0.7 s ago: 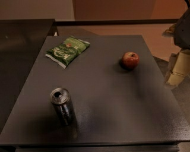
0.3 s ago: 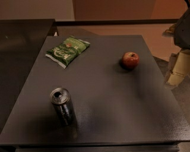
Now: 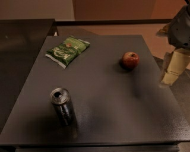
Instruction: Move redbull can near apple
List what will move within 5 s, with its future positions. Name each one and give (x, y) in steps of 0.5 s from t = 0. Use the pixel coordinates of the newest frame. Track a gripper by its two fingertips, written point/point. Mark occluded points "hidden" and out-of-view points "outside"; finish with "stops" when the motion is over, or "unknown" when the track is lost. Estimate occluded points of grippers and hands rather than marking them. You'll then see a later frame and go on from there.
Red Bull can: (63, 106) (63, 106) (63, 106) (63, 106) (63, 106) (63, 106) (63, 106) (63, 106) (63, 107) (61, 106) (59, 104)
robot gripper: (163, 86)/(157, 34) (143, 87)/(134, 37) (125, 92)/(111, 44) (108, 97)/(90, 53) (91, 103)/(68, 63) (89, 108)/(60, 71) (86, 112)/(52, 79) (83, 115)/(47, 86) (76, 114)/(49, 92) (70, 112)/(53, 96) (67, 110)/(55, 96)

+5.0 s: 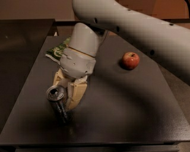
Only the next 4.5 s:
Red Bull can: (59, 104) (63, 87) (73, 67) (87, 47) (100, 38) (109, 36) (113, 39) (113, 43) (112, 47) (112, 51)
robot gripper: (67, 110)/(55, 96) (69, 93)/(59, 79) (78, 74)/(70, 59) (90, 54)/(85, 39) (102, 45)/(99, 31) (111, 41)/(108, 29) (114, 44)/(112, 32) (113, 47)/(111, 36) (112, 51)/(111, 41) (112, 55)/(111, 44)

